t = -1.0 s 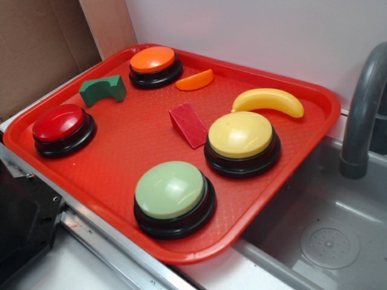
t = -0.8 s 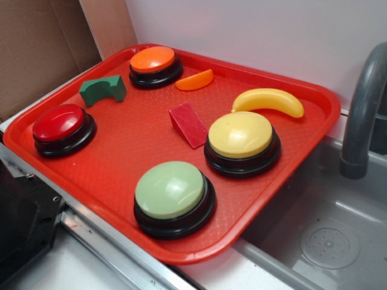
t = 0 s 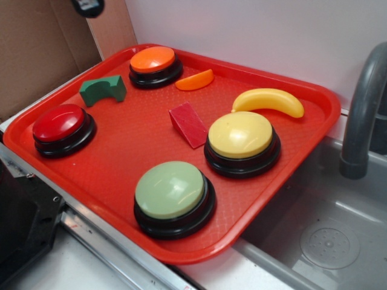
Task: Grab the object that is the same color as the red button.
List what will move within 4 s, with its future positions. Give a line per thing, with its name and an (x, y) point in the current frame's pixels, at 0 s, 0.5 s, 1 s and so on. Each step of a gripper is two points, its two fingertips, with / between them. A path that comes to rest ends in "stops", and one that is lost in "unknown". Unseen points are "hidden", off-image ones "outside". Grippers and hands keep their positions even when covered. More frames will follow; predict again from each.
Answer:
red triangular block: (188, 124) (188, 124) (188, 124) (188, 124) (188, 124) (189, 124) (192, 123) (161, 88) (141, 32)
robot's right gripper: outside/(106, 5) (191, 20)/(168, 50) (207, 50)/(170, 75) (203, 82)/(168, 104) (197, 105)/(163, 126) (203, 117)/(171, 139) (201, 124)/(176, 142) (155, 77)/(141, 99) outside/(112, 15)

